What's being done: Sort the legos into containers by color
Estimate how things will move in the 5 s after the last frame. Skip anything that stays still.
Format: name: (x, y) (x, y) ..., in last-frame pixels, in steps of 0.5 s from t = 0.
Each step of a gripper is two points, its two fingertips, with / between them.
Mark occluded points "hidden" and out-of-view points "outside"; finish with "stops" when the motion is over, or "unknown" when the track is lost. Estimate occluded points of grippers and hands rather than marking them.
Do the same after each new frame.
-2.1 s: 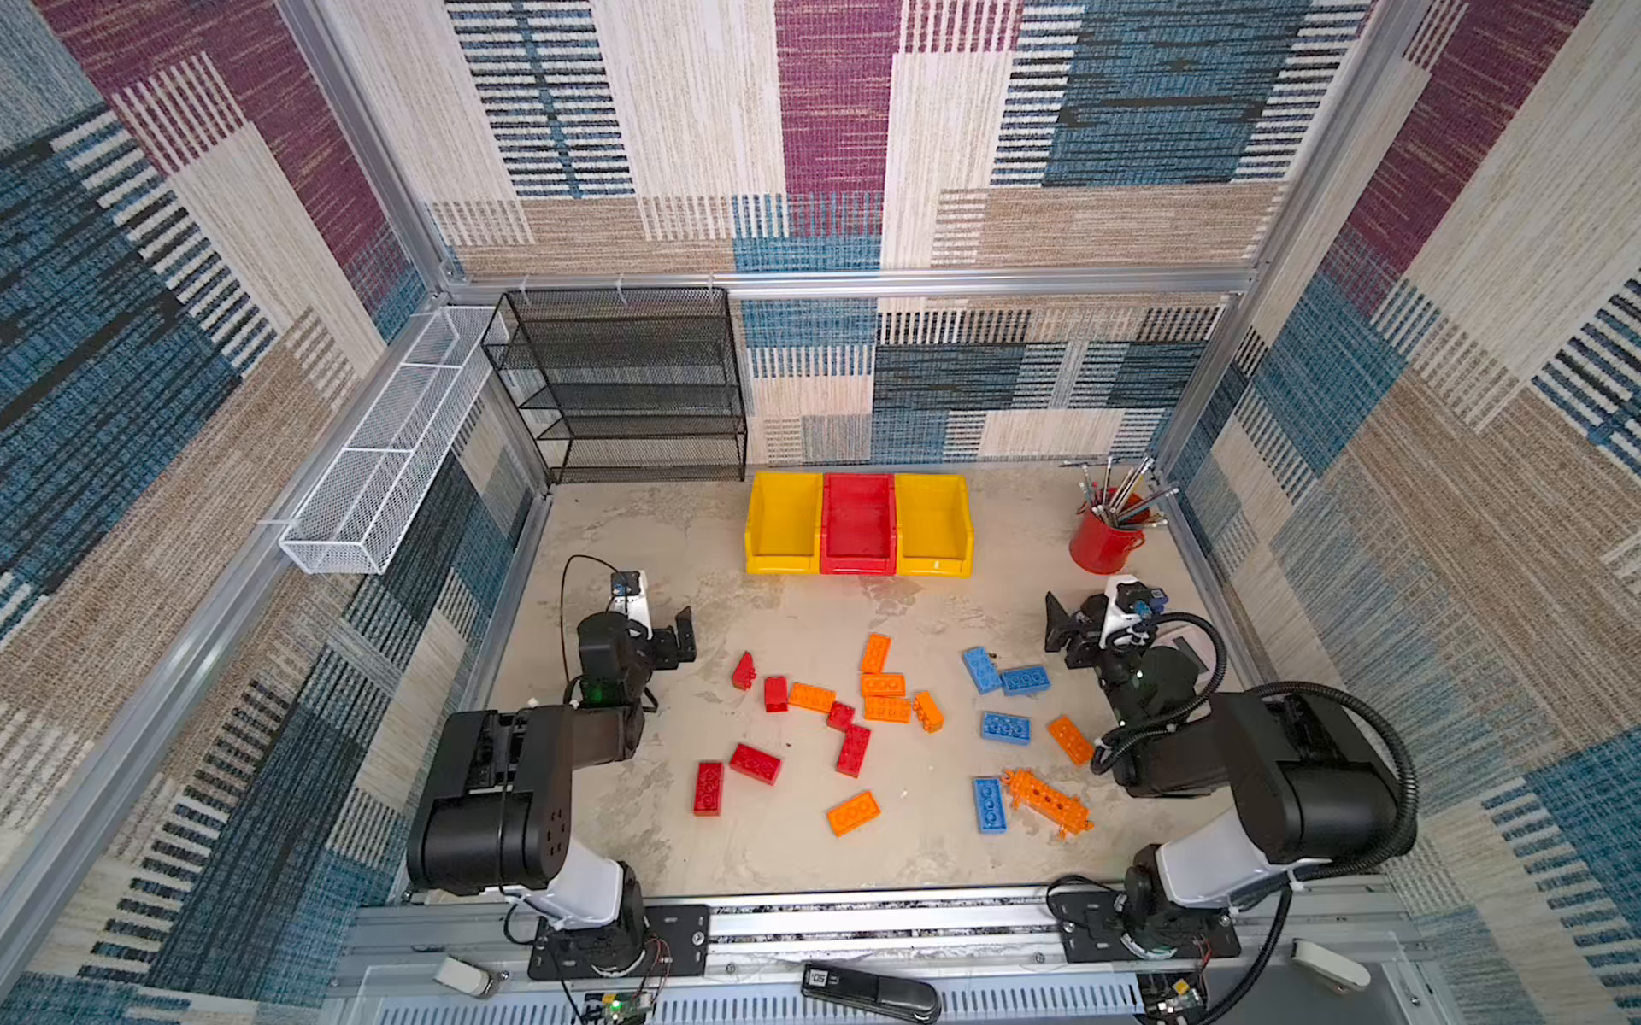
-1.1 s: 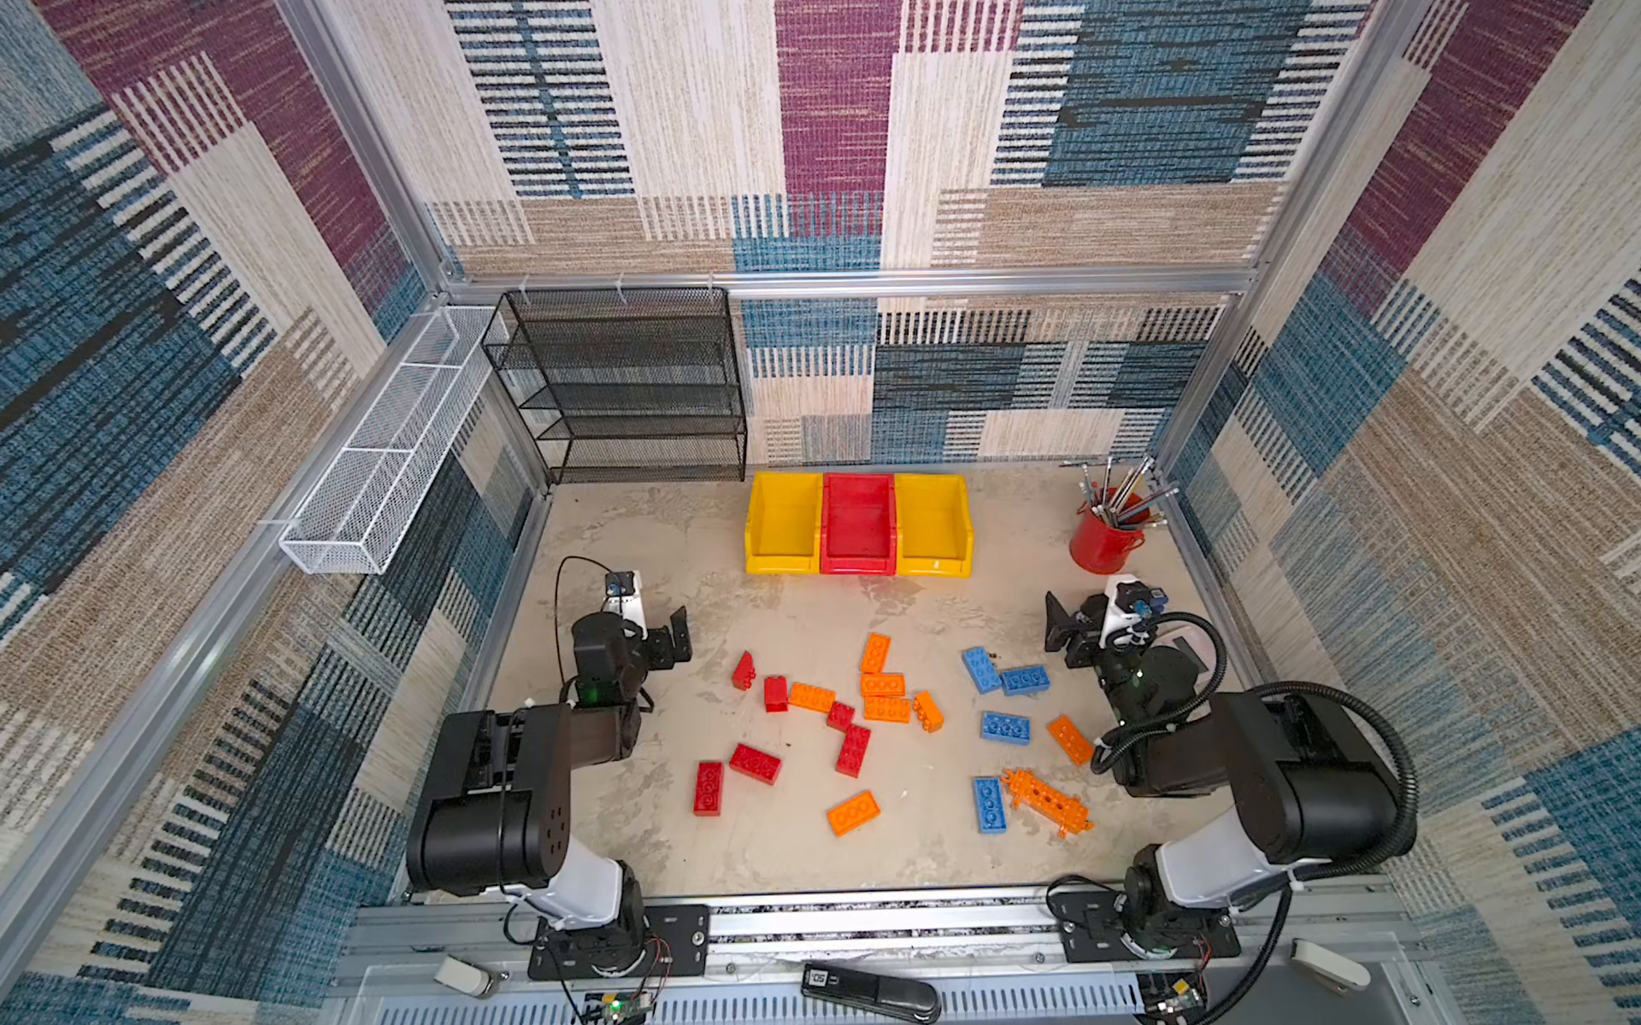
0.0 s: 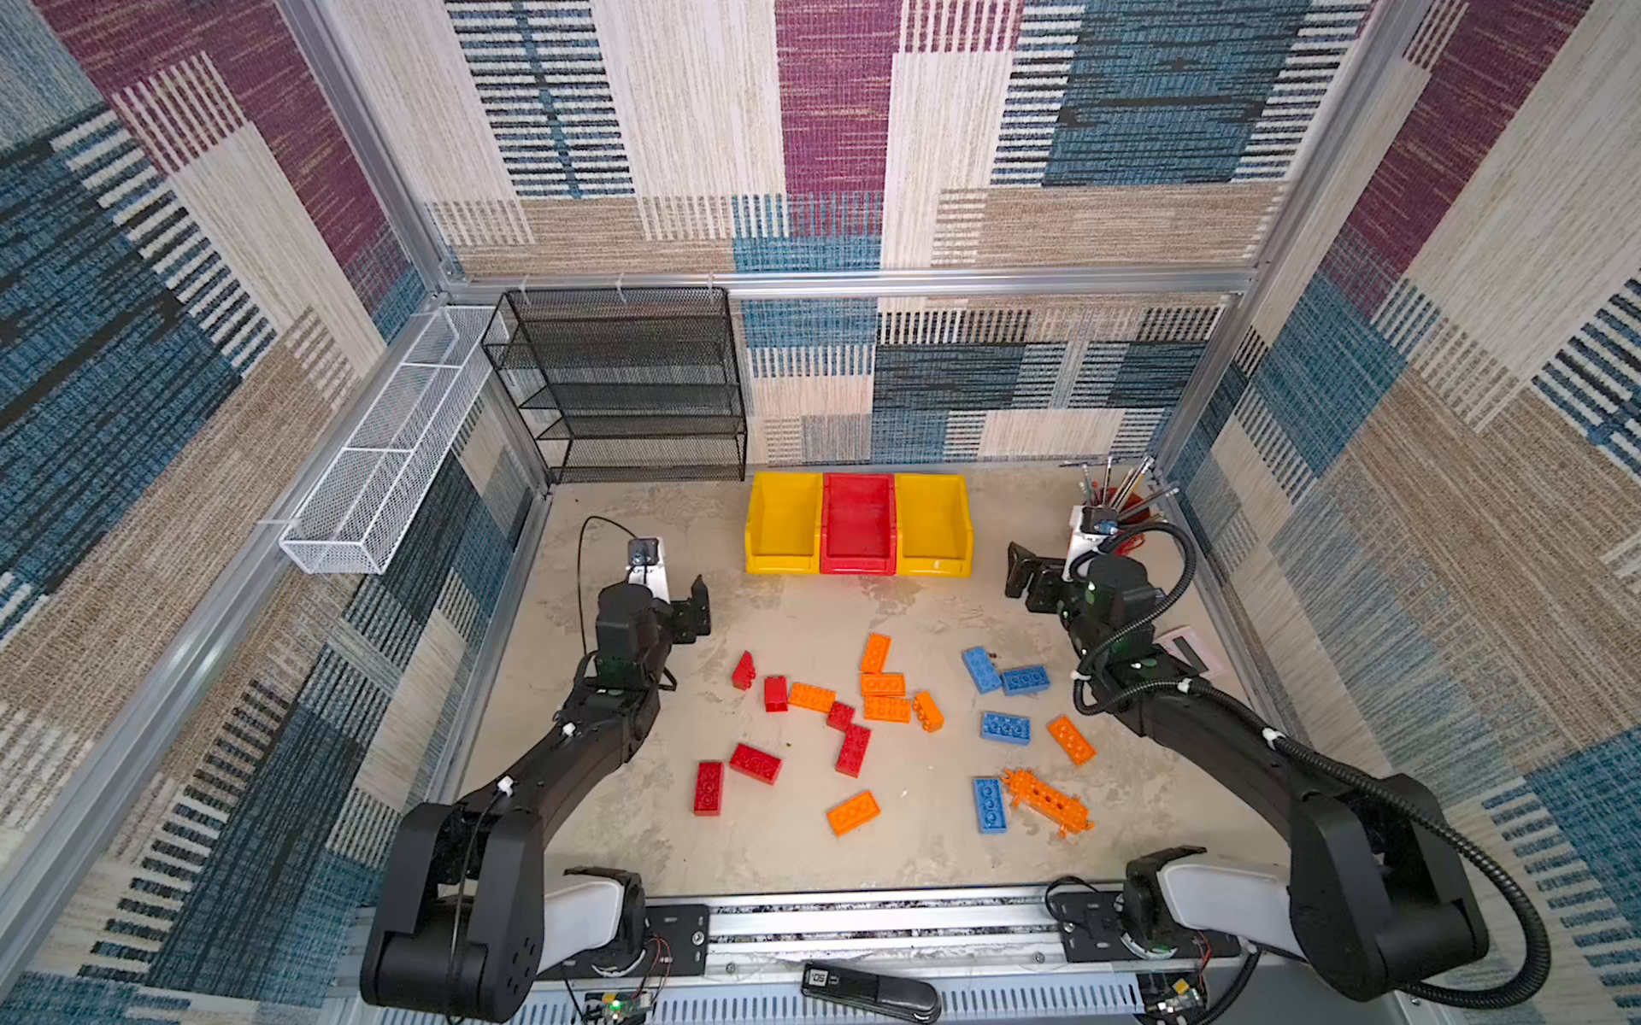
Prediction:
blue lego brick: (980, 669) (980, 669) (980, 669) hidden hidden hidden hidden hidden (926, 530) stops
left gripper: (656, 579)/(700, 574) (748, 617)/(792, 619) (800, 664)/(844, 674) (805, 666)/(849, 676) (804, 664)/(848, 674) (803, 655)/(846, 663) (805, 647)/(848, 655) (809, 654)/(852, 663) (814, 665)/(857, 674) (818, 677)/(862, 689) (818, 682)/(862, 694)
right gripper: (1010, 543)/(1051, 551) (957, 601)/(991, 595) (961, 656)/(992, 648) (967, 676)/(992, 666) (953, 638)/(976, 628) (922, 565)/(945, 557) (917, 526)/(940, 521) (937, 563)/(961, 556) (960, 617)/(985, 607) (988, 671)/(1006, 652) (994, 689)/(1006, 664)

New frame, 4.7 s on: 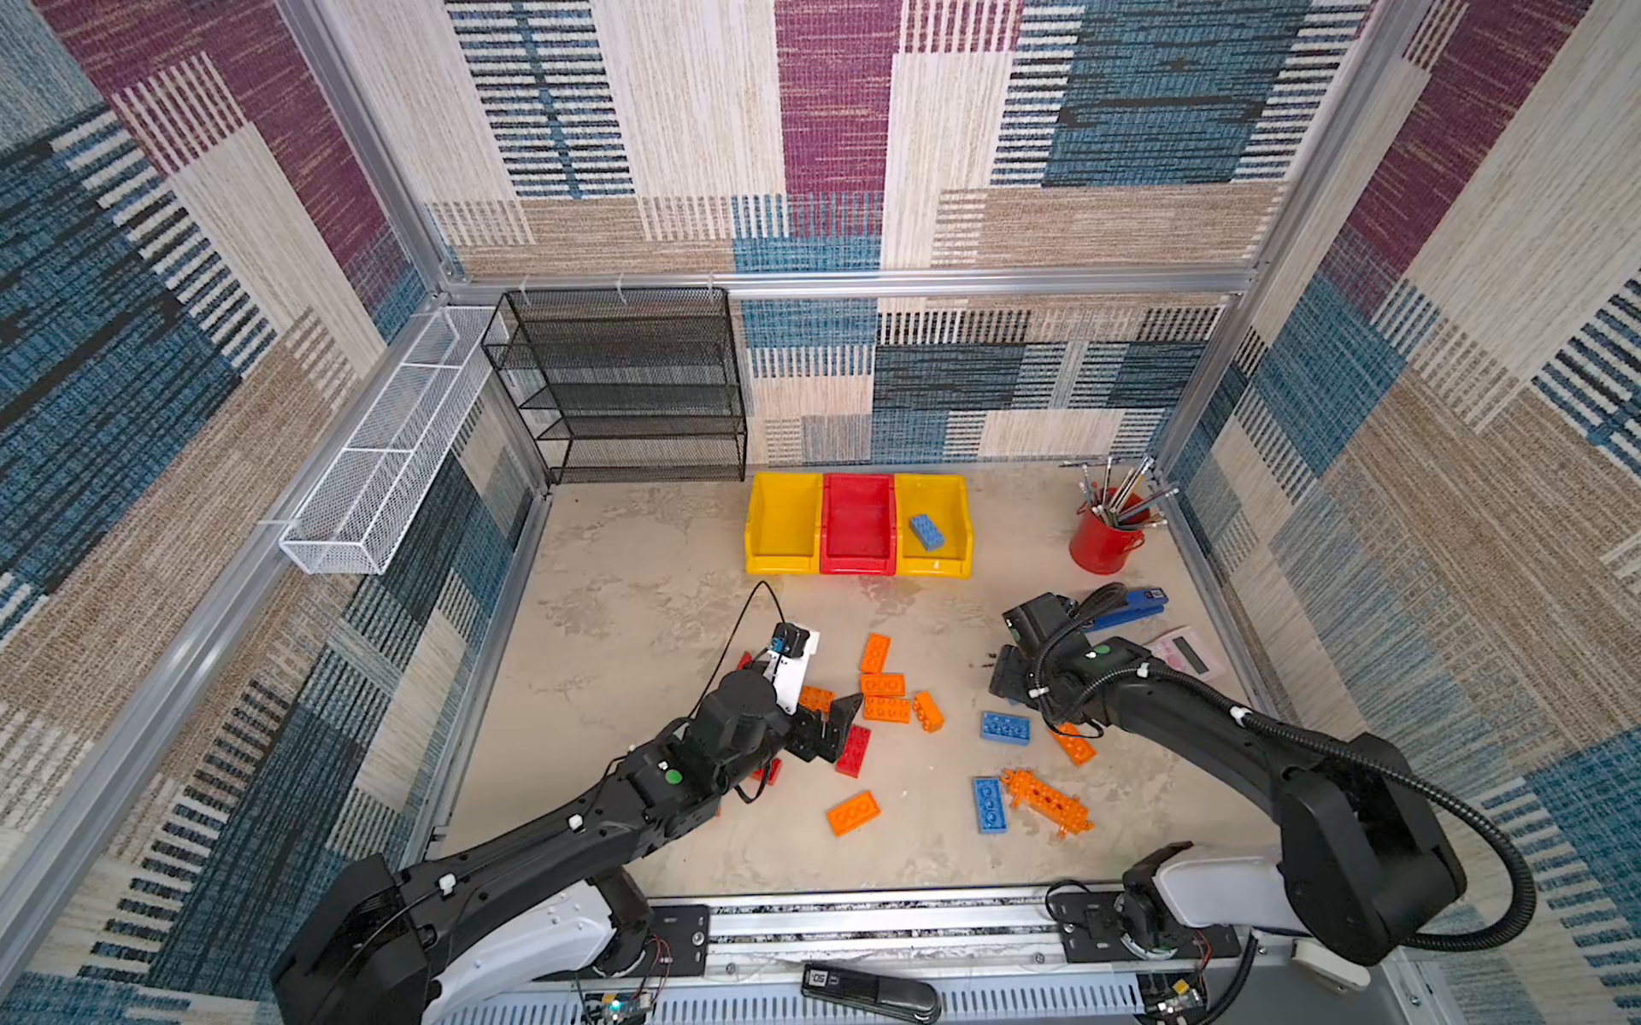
left gripper: (818, 682)/(862, 694) (818, 682)/(862, 694) (814, 682)/(857, 692) (811, 684)/(854, 694) (805, 684)/(849, 694) (803, 682)/(846, 692) (810, 659)/(854, 666) (800, 651)/(844, 659) (794, 659)/(837, 667) (799, 687)/(843, 698) (806, 703)/(849, 715)
right gripper: (1000, 689)/(1013, 664) (989, 689)/(1002, 664) (977, 673)/(990, 649) (978, 679)/(991, 656) (965, 663)/(978, 642) (959, 632)/(972, 612) (913, 530)/(933, 523) (908, 518)/(928, 512) (920, 539)/(943, 527) (956, 644)/(972, 616) (972, 714)/(985, 680)

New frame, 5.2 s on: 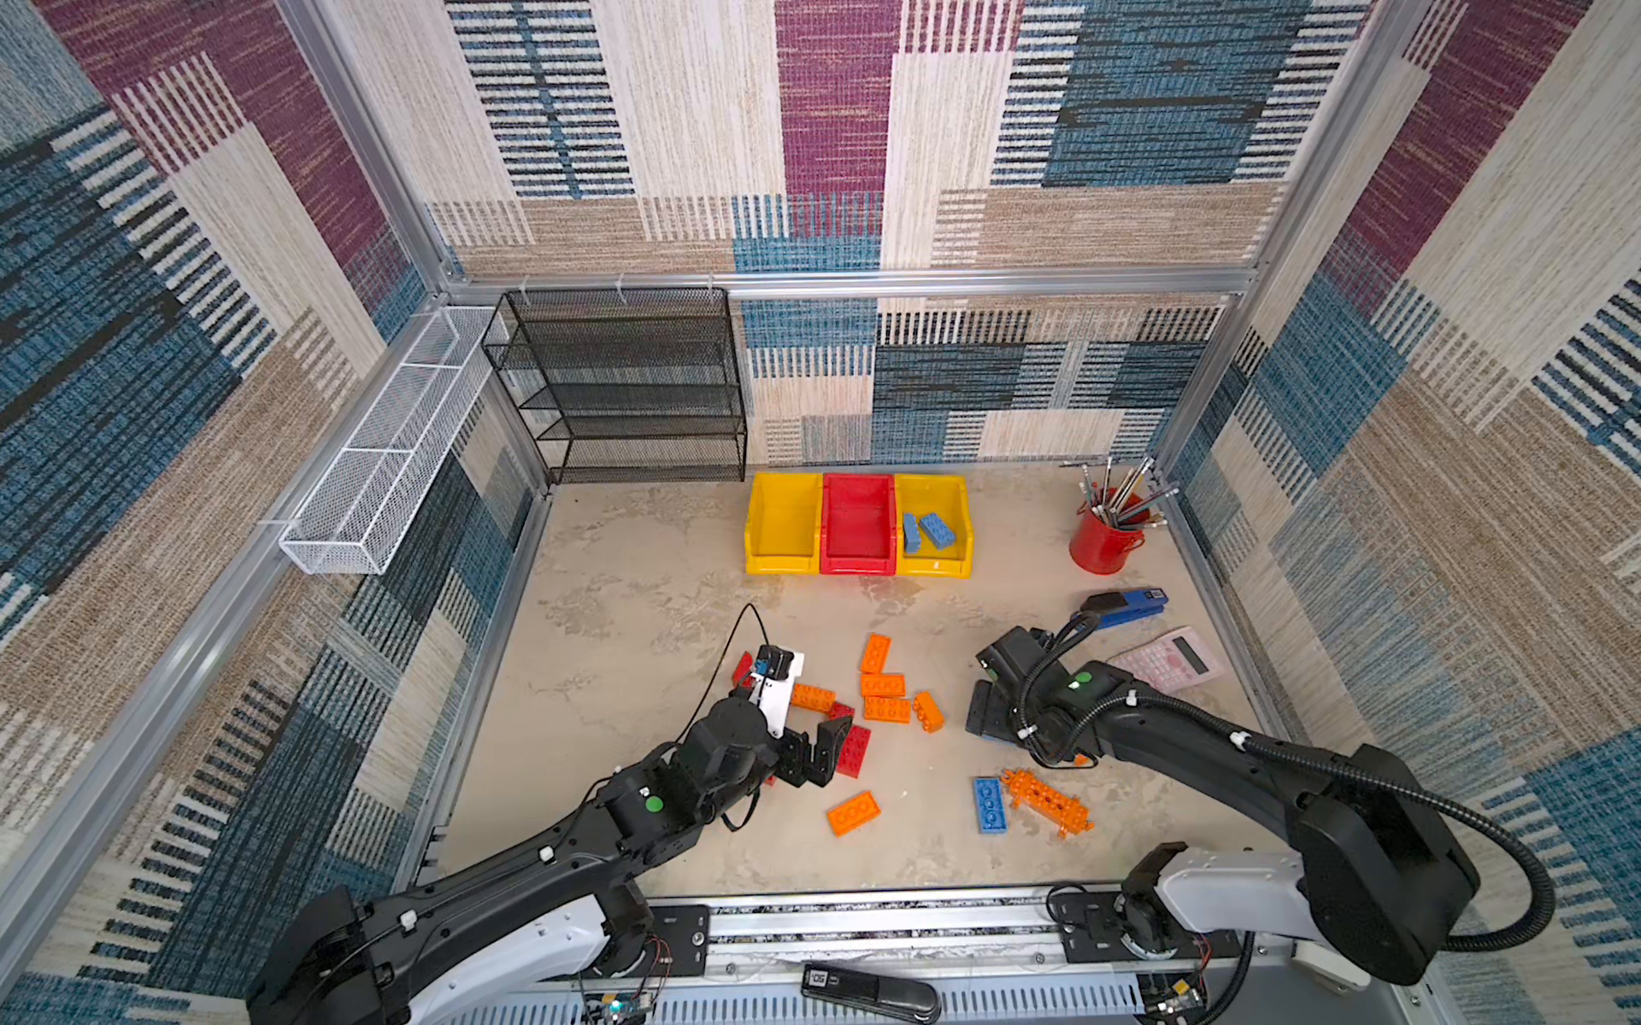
left gripper: (808, 705)/(851, 717) (805, 707)/(849, 717) (800, 705)/(844, 715) (801, 702)/(844, 713) (806, 684)/(849, 694) (809, 666)/(853, 676) (803, 666)/(846, 675) (799, 674)/(843, 683) (807, 712)/(851, 726) (809, 728)/(852, 743) (808, 729)/(849, 744)
right gripper: (972, 728)/(985, 694) (969, 738)/(980, 712) (957, 727)/(968, 701) (959, 712)/(969, 686) (938, 627)/(946, 602) (919, 523)/(926, 500) (923, 527)/(929, 500) (931, 555)/(938, 525) (956, 680)/(977, 653) (966, 765)/(996, 748) (968, 797)/(1000, 790)

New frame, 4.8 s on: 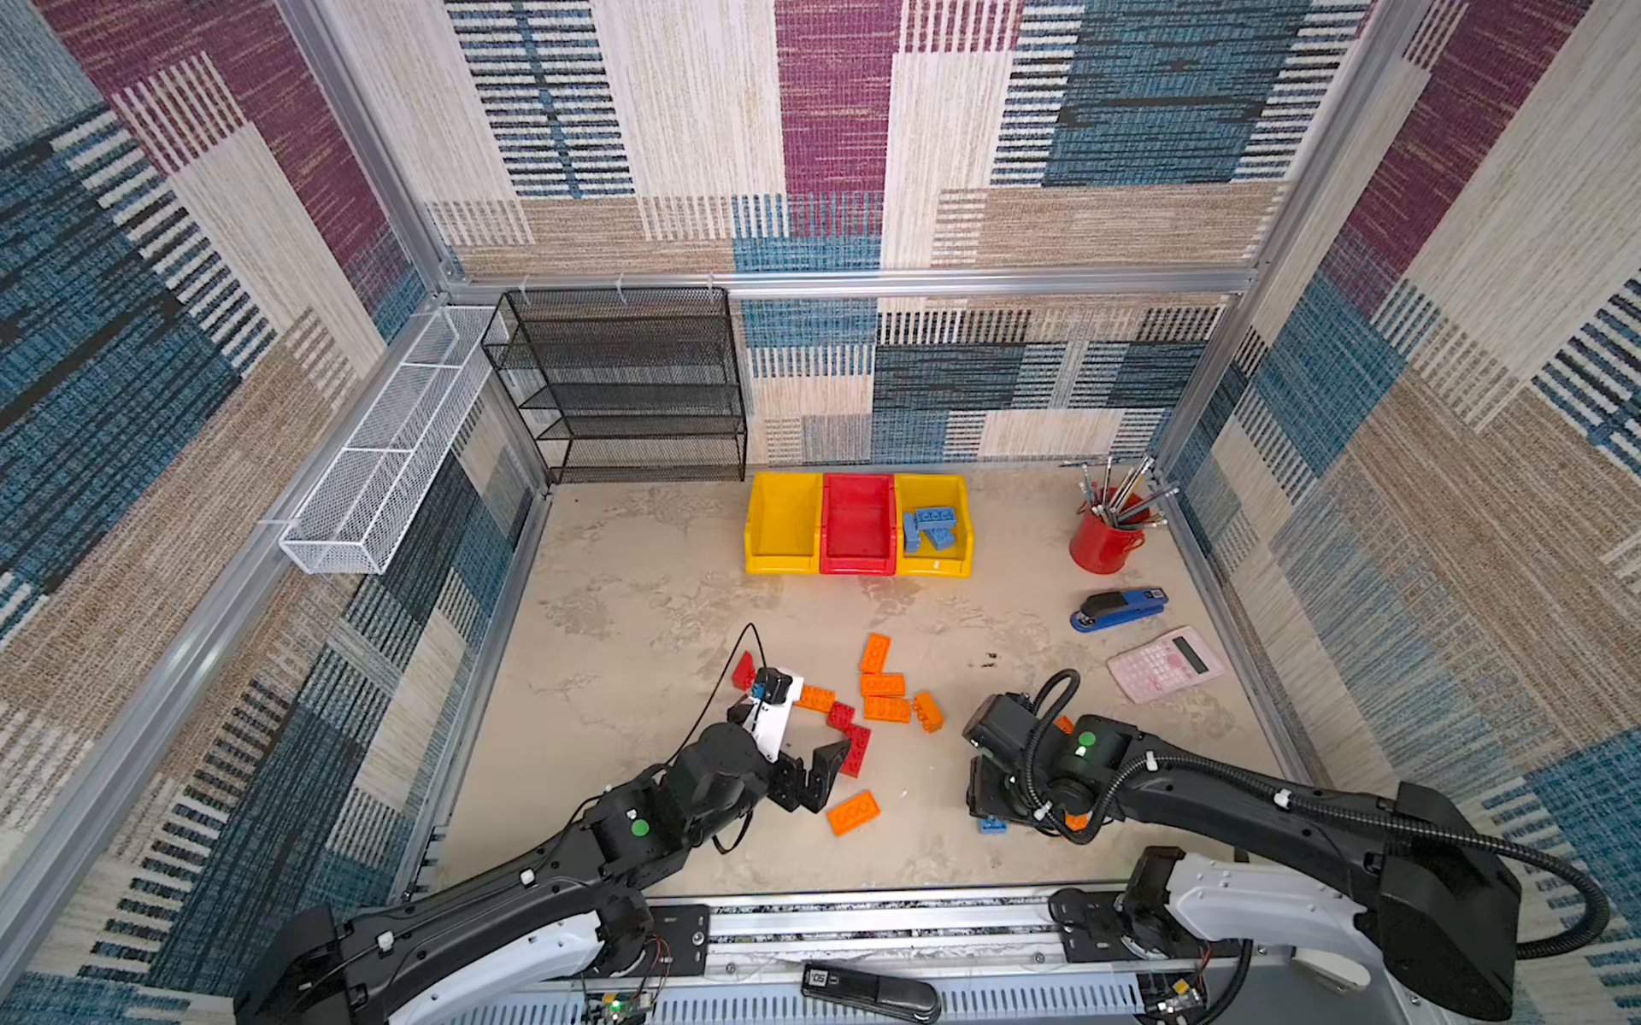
blue lego brick: (987, 802) hidden hidden hidden hidden (913, 510) stops
left gripper: (808, 728)/(849, 743) (808, 730)/(849, 746) (818, 705)/(860, 721) (828, 681)/(870, 696) (820, 668)/(864, 682) (816, 670)/(859, 681) (822, 680)/(863, 697) (859, 662)/(891, 673) (862, 657)/(894, 665) stops
right gripper: (969, 797)/(1002, 789) (967, 797)/(995, 792) (945, 637)/(970, 630) (923, 526)/(946, 520) (908, 507)/(935, 502) (928, 570)/(954, 555) (944, 642)/(970, 624) (962, 653)/(987, 635) (970, 649)/(995, 632) (976, 644)/(1002, 628) (977, 632)/(1002, 617)

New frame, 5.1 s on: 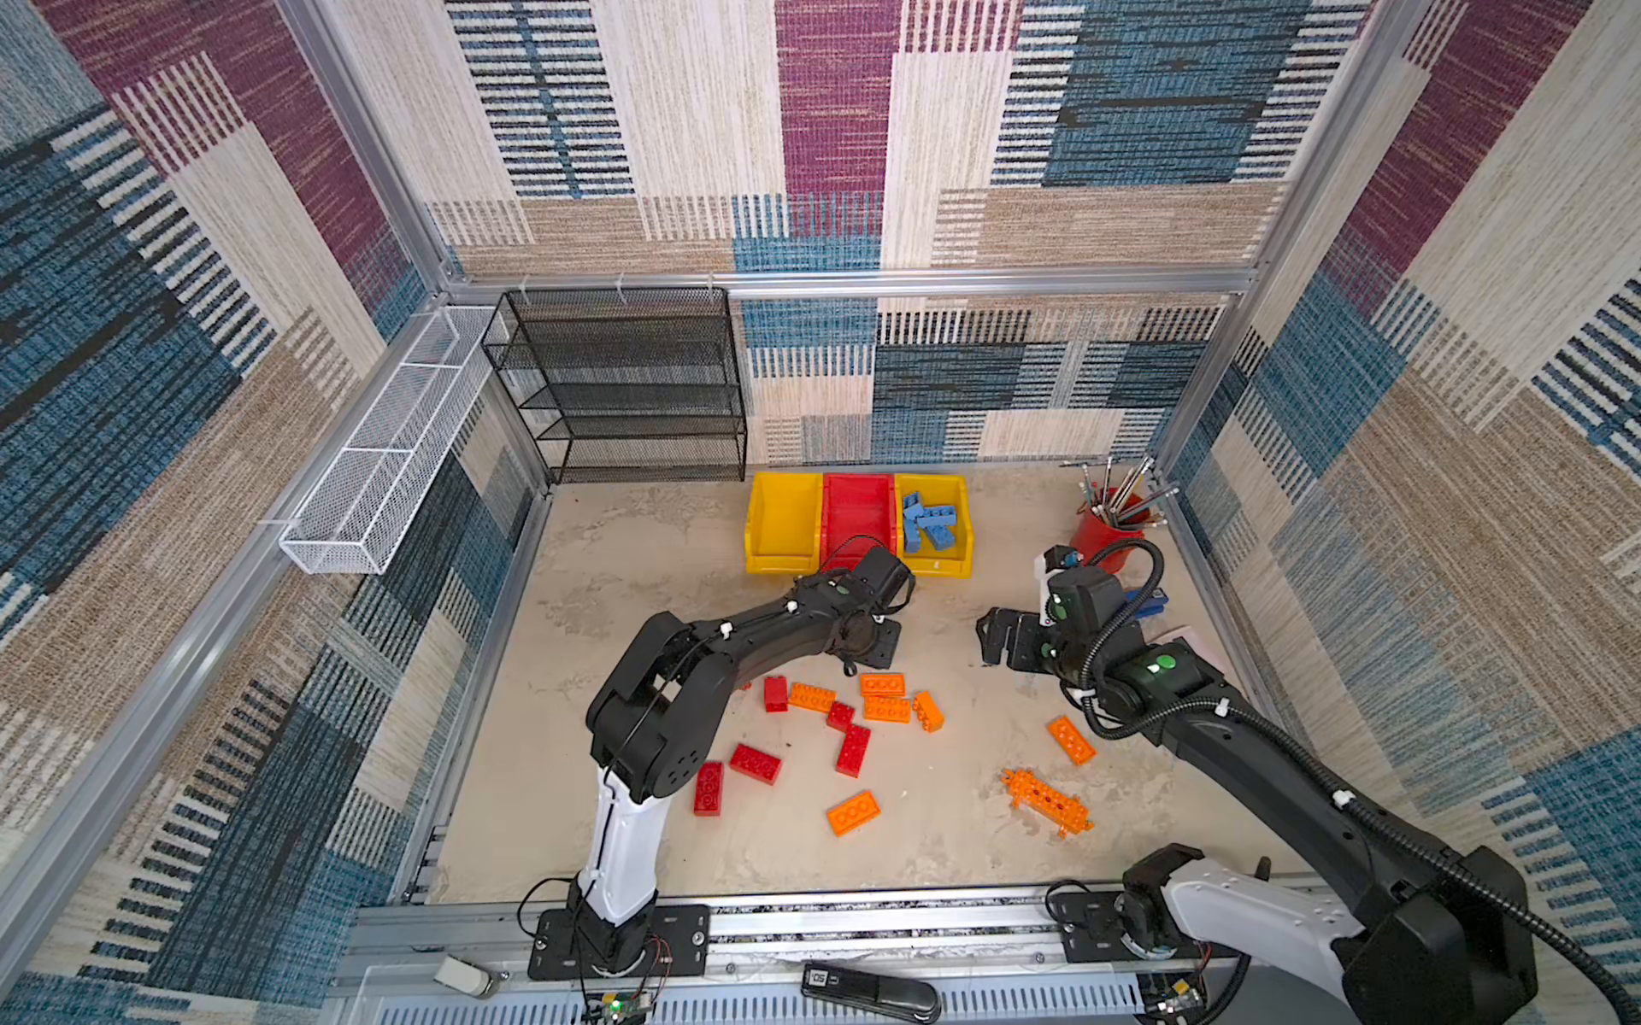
small orange lego brick: (926, 710) (926, 710) (926, 710) (926, 710) hidden hidden (926, 710) (916, 691) hidden (851, 541) (851, 541)
left gripper: (862, 648)/(887, 653) (847, 568)/(871, 573) (840, 536)/(868, 539) (869, 609)/(900, 616) (915, 707)/(946, 717) (918, 710)/(954, 715) (913, 715)/(938, 715) (903, 688)/(929, 691) (855, 541)/(878, 543) (839, 530)/(865, 531) (833, 533)/(867, 534)
right gripper: (977, 630)/(1002, 615) (975, 625)/(1001, 610) (977, 621)/(1003, 606) (985, 632)/(1012, 618) (1005, 646)/(1036, 635) (1013, 646)/(1044, 638) (1013, 641)/(1044, 633) (1010, 631)/(1039, 621) (989, 614)/(1015, 601) (980, 605)/(1006, 592) (967, 616)/(990, 600)

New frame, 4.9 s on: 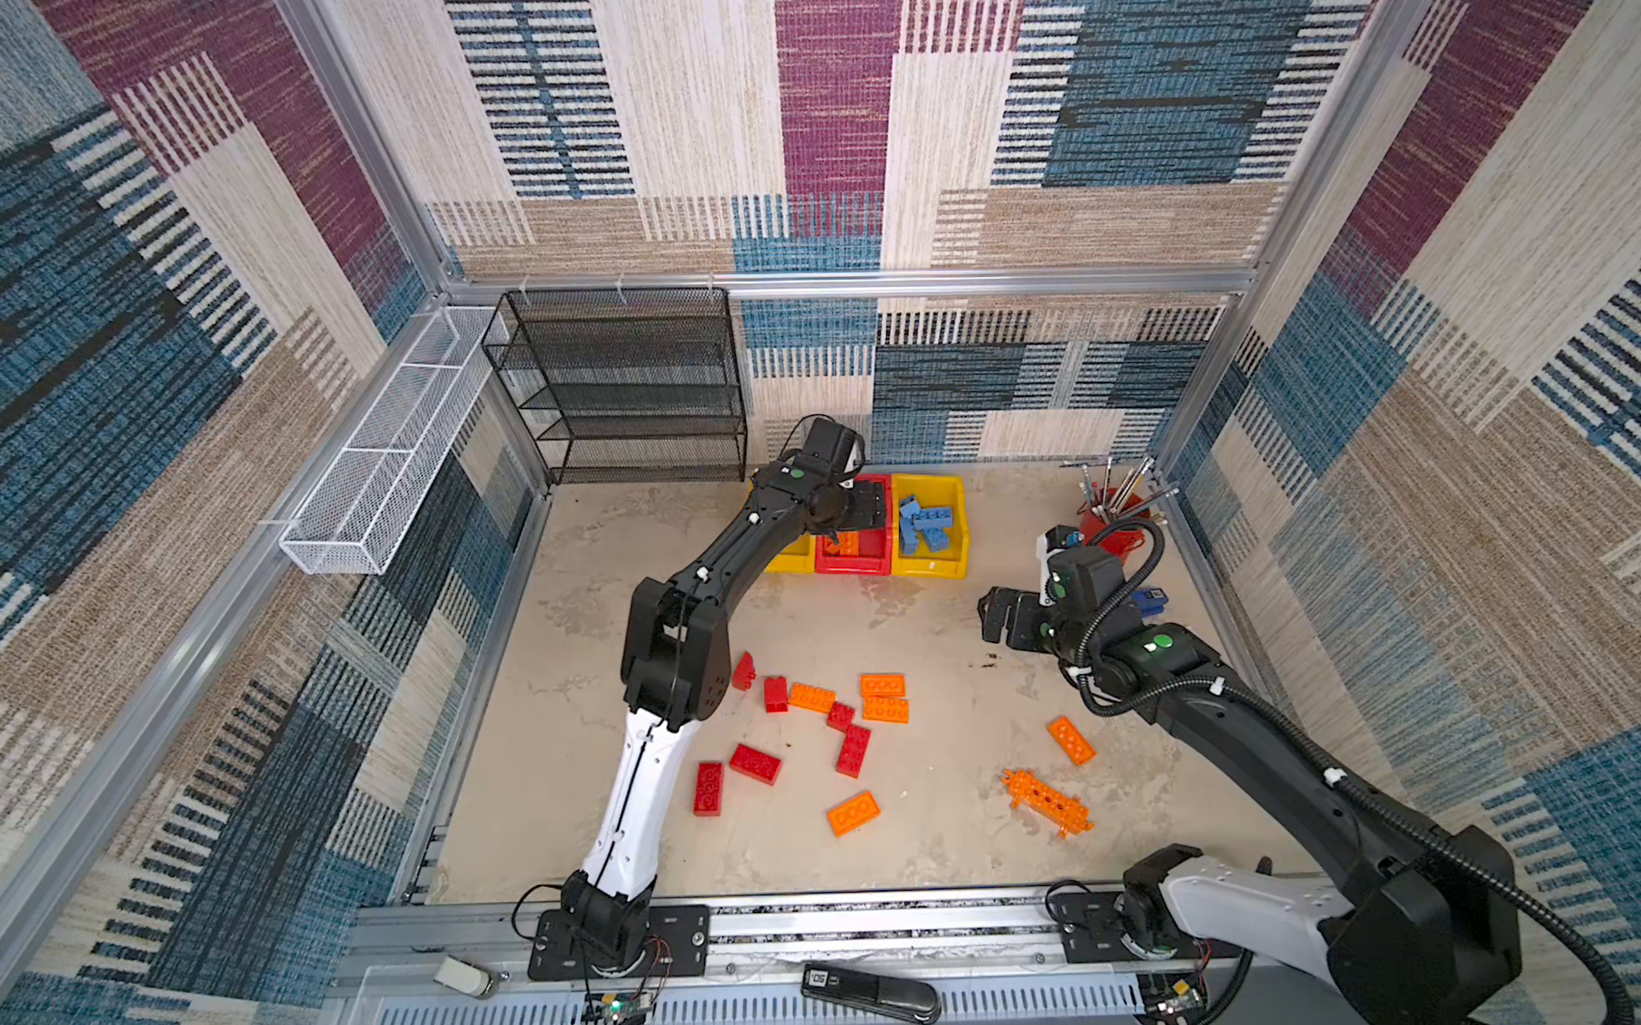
orange lego brick: (882, 684) (882, 684) hidden hidden hidden hidden hidden hidden hidden (862, 533) (862, 533)
left gripper: (849, 515)/(882, 518) (772, 603)/(805, 602) (727, 666)/(762, 659) (718, 690)/(755, 680) (718, 694)/(756, 684) (722, 691)/(760, 680) (727, 669)/(763, 660) (728, 661)/(764, 653) (725, 685)/(763, 677) (719, 721)/(760, 714) (717, 723)/(759, 715)
right gripper: (980, 605)/(1005, 592) (917, 660)/(928, 632) (869, 691)/(873, 656) (855, 697)/(856, 664) (858, 697)/(858, 670) (849, 657)/(849, 632) (839, 560)/(839, 535) (833, 537)/(833, 508) (846, 611)/(846, 577) (864, 718)/(864, 684) (861, 724)/(861, 694)

